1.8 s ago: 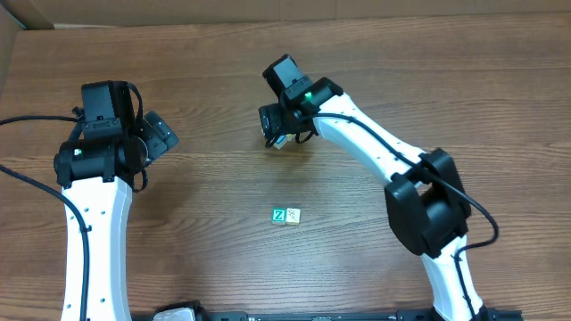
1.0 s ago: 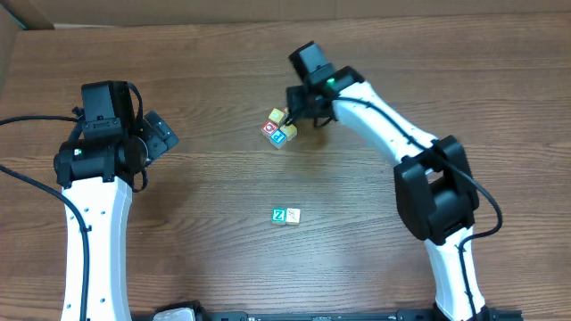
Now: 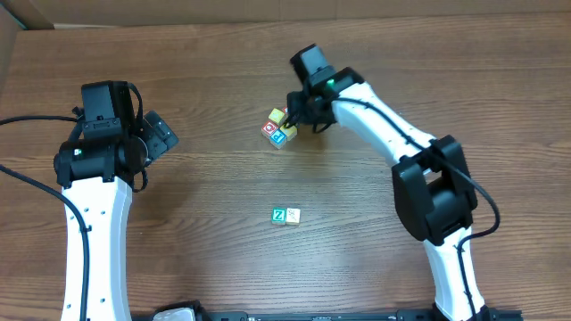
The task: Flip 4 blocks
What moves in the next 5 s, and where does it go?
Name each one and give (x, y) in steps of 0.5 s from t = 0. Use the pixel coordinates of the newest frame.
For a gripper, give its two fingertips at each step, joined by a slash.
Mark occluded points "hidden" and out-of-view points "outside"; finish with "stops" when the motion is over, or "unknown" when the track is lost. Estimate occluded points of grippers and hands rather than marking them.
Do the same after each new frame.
robot's right gripper: (292, 115)/(314, 114) (281, 136)/(302, 133) (278, 134)/(302, 128) (279, 133)/(300, 125) (278, 136)/(302, 125) (281, 132)/(307, 123) (279, 133)/(302, 122) (279, 133)/(296, 124) (279, 133)/(298, 123) (279, 134)/(300, 123) (283, 132)/(303, 123)

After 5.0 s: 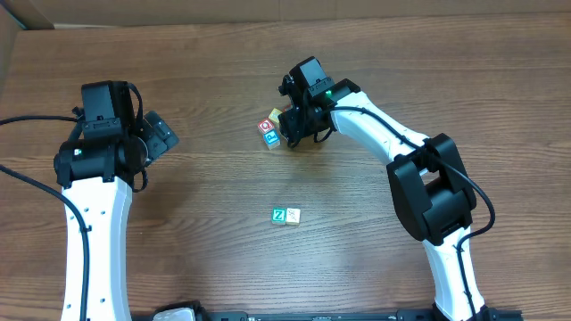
yellow block: hidden hidden hidden hidden (313, 156) (326, 178) (322, 212) (316, 222) (315, 222) (310, 223) (306, 224)
robot's right gripper: (283, 132)/(303, 123) (283, 134)/(300, 126) (286, 134)/(297, 128) (290, 136)/(299, 132) (305, 148)/(314, 144) (321, 178)/(331, 176) (313, 212)/(324, 210) (312, 213)/(334, 211) (338, 209)/(338, 209) (322, 225)/(322, 225) (318, 225)/(318, 225)

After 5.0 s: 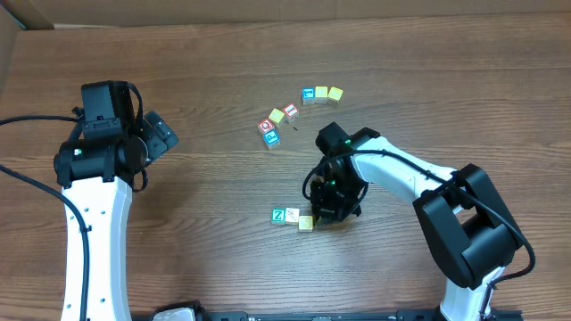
robot's right gripper: (318, 225)/(318, 225) (335, 201)/(335, 201) (323, 224)/(323, 224) (323, 231)/(323, 231) (322, 234)/(322, 234) (313, 237)/(313, 237) (305, 243)/(305, 243) (302, 241)/(302, 242) (305, 239)/(305, 239) (307, 235)/(307, 235) (305, 231)/(305, 231)

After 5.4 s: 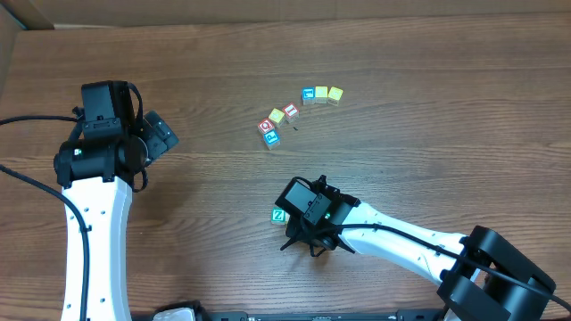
robot's right gripper: (305, 230)/(305, 230) (304, 230)/(304, 230) (282, 191)/(283, 191) (293, 175)/(318, 175) (315, 169)/(323, 168) (325, 96)/(331, 96) (289, 122)/(295, 121) (263, 140)/(282, 133) (265, 142)/(283, 134) (263, 141)/(281, 132) (266, 144)/(280, 137)

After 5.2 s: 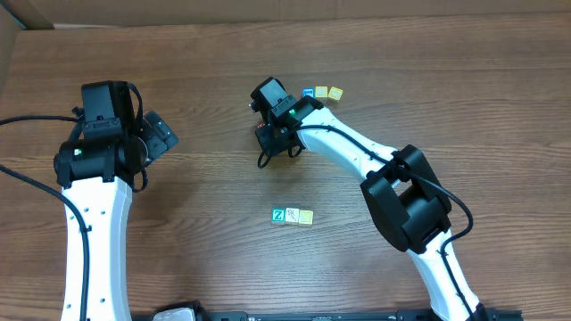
blue letter block: hidden hidden (304, 170) (330, 180) (342, 177) hidden hidden hidden hidden hidden hidden
robot's right gripper: (269, 144)/(279, 138) (278, 147)/(288, 143) (300, 171)/(310, 169) (328, 180)/(339, 178) (357, 174)/(370, 173) (368, 197)/(380, 198) (347, 200)/(357, 203) (329, 205)/(339, 208) (321, 214)/(331, 217) (318, 214)/(333, 218) (325, 211)/(341, 216)

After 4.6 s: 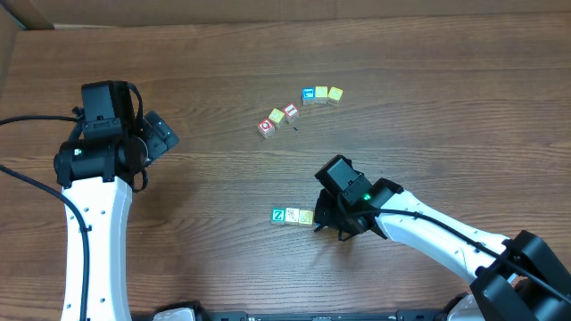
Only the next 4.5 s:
robot's right gripper: (318, 214)/(334, 218) (325, 209)/(342, 214) (336, 216)/(336, 216) (336, 222)/(336, 222) (332, 223)/(332, 223) (328, 219)/(329, 219) (325, 216)/(328, 217) (331, 206)/(336, 207) (353, 171)/(360, 172) (341, 182)/(349, 182)

